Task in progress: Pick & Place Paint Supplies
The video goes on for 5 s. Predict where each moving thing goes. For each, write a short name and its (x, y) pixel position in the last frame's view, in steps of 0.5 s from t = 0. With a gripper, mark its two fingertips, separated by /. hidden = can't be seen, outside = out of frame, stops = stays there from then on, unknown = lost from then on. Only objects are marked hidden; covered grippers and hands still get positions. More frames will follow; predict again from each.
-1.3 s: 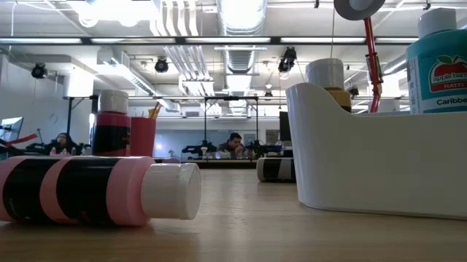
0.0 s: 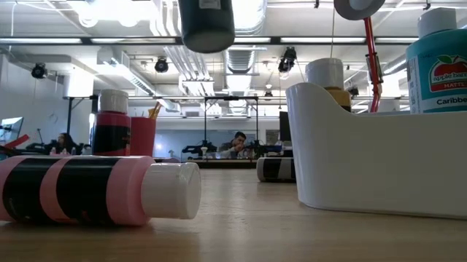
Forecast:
dark blue paint bottle: (207, 13) (217, 10) (228, 6) (237, 4) (238, 7) (237, 10) (234, 10) (230, 8) (232, 7) (238, 7) (272, 5)

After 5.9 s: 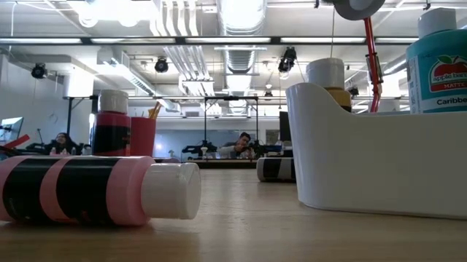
dark blue paint bottle: (332, 1) (396, 4) hidden hidden (454, 32) (455, 49) (456, 66) (455, 75) (454, 82) (452, 89) (452, 89)

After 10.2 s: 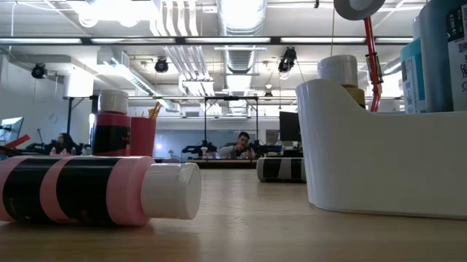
robot's right gripper: outside outside outside outside outside outside/(333, 8) (347, 10)/(354, 16) (360, 62)/(369, 63) (349, 95)/(362, 96) (332, 115)/(347, 117) (320, 136)/(338, 136)

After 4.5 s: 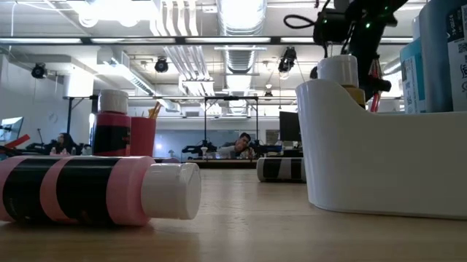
orange paint bottle with black tape: hidden hidden hidden hidden hidden hidden hidden hidden hidden (327, 39) (317, 5)
robot's left gripper: outside outside outside outside outside outside outside outside outside outside (180, 4)/outside
robot's right gripper: (332, 115)/(347, 117) (320, 136)/(338, 136) (322, 145)/(339, 143) (326, 150)/(343, 149) (329, 159)/(347, 157) (328, 165)/(343, 164) (322, 163)/(339, 163) (322, 175)/(334, 173) (333, 145)/(339, 145) (324, 48)/(326, 56) outside

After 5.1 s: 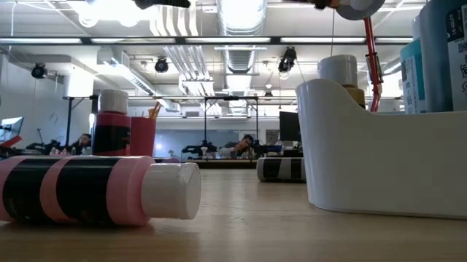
orange paint bottle with black tape: (315, 1) (295, 7) hidden hidden hidden hidden hidden (242, 7) (246, 7) (252, 7) (258, 7)
robot's left gripper: (187, 7)/outside (206, 17)/outside (228, 15)/outside (228, 1)/outside outside outside outside outside (240, 48)/(240, 44) (253, 29)/(253, 28) (260, 18)/(258, 17)
robot's right gripper: outside/(321, 4) (302, 19)/(297, 22) outside outside (243, 4)/outside outside outside outside outside outside outside

